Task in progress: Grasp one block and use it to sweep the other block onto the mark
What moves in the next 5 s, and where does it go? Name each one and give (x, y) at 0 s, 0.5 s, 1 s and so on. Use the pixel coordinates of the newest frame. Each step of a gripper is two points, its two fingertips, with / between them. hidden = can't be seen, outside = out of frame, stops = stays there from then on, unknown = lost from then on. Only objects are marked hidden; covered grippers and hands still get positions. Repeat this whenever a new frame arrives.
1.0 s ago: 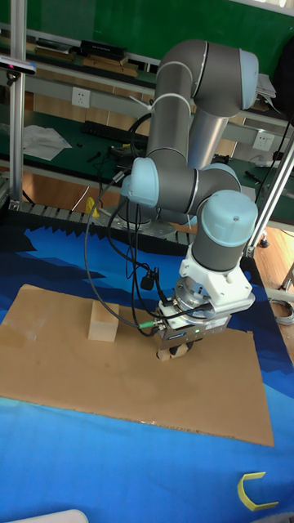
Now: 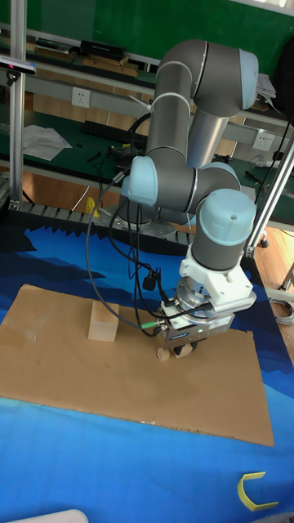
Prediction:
medium wooden block: (183, 349) (180, 356) (178, 363) (178, 363) (178, 362) (179, 361) (206, 378) (208, 393) (207, 401) (200, 407) (194, 412)
robot gripper: (177, 354)/(193, 348) (175, 362)/(191, 356) (173, 369)/(190, 363) (173, 369)/(189, 363) (174, 368)/(190, 362) (174, 367)/(190, 361) (199, 385)/(218, 381) (200, 398)/(220, 398) (198, 406)/(218, 408) (191, 412)/(211, 415) (185, 417)/(205, 420)

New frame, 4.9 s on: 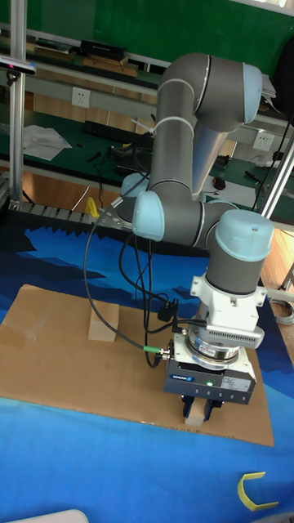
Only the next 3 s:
medium wooden block: (195, 412) (191, 412) (188, 413) (189, 416) stops
robot gripper: (186, 417)/(206, 420) (181, 417)/(201, 421) (177, 418)/(200, 421) (176, 419)/(204, 421) (171, 418)/(209, 420) (162, 393)/(195, 396) (153, 369)/(182, 372)

